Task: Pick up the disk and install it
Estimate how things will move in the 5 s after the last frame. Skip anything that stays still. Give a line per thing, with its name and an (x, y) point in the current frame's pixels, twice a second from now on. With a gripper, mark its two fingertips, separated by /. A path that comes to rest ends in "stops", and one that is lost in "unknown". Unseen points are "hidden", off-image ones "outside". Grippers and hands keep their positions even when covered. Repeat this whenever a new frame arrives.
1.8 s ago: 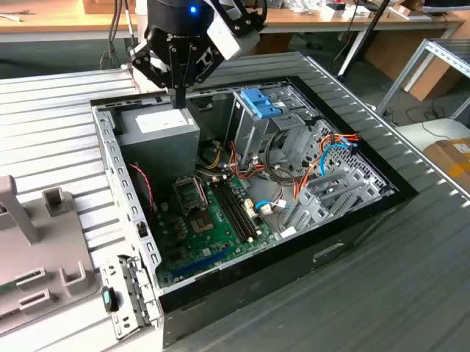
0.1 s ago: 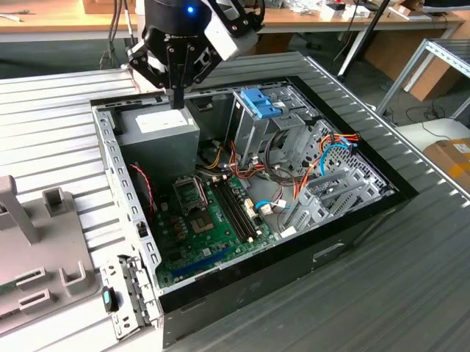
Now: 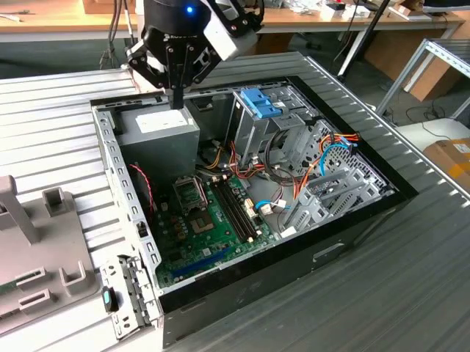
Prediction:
gripper: (177, 107)/(176, 107) (173, 108)/(172, 108) (168, 109)/(168, 109) (166, 109)/(165, 110) (163, 110)/(163, 110) (162, 110)/(162, 110) (162, 110)/(162, 110) (159, 111)/(158, 111) (156, 111)/(156, 111) stops

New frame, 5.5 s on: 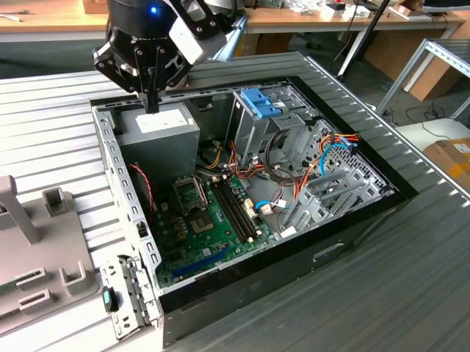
gripper: (153, 112)/(152, 112) (151, 112)/(151, 112) (149, 113)/(149, 113) (147, 113)/(146, 113) (144, 114)/(143, 114) (140, 114)/(140, 114) (136, 115)/(135, 115) (134, 116)/(133, 116) (132, 116)/(131, 116) stops

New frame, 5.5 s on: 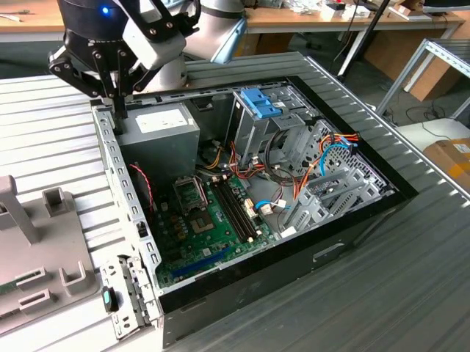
gripper: (121, 118)/(121, 118) (114, 119)/(114, 119) (107, 121)/(106, 121) (106, 121)/(106, 121) (105, 121)/(105, 121) (102, 122)/(101, 122) (93, 123)/(93, 123) (92, 123)/(92, 123) (92, 123)/(91, 123) (87, 124)/(86, 124) (82, 125)/(82, 125)

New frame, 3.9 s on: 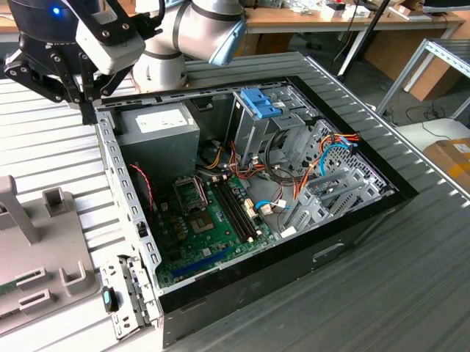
gripper: (92, 123)/(92, 123) (89, 124)/(88, 124) (82, 125)/(82, 125) (82, 125)/(82, 125) (82, 125)/(82, 125) (81, 125)/(80, 126) (75, 127)/(75, 127) (74, 127)/(73, 127) (71, 127)/(70, 127) (62, 129)/(61, 129) (56, 130)/(56, 130)

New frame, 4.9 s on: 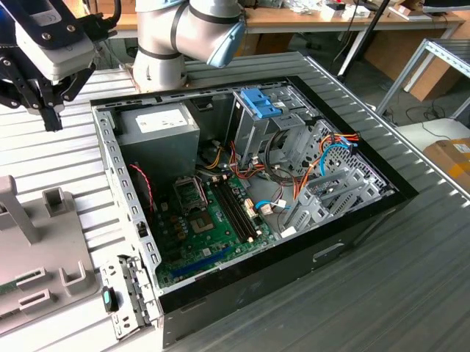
gripper: (56, 130)/(56, 130) (55, 130)/(54, 130) (51, 131)/(51, 131) (47, 132)/(46, 132) (44, 133)/(44, 133) (44, 133)/(43, 133) (41, 133)/(41, 133) (39, 134)/(38, 134) (36, 134)/(36, 134) (31, 135)/(30, 135) (20, 137)/(19, 137)

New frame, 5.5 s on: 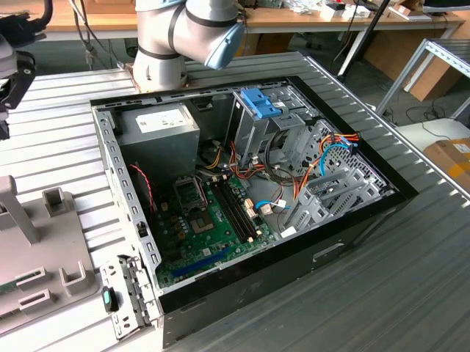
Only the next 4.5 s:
gripper: (7, 140)/(6, 140) outside outside outside outside outside outside outside stops

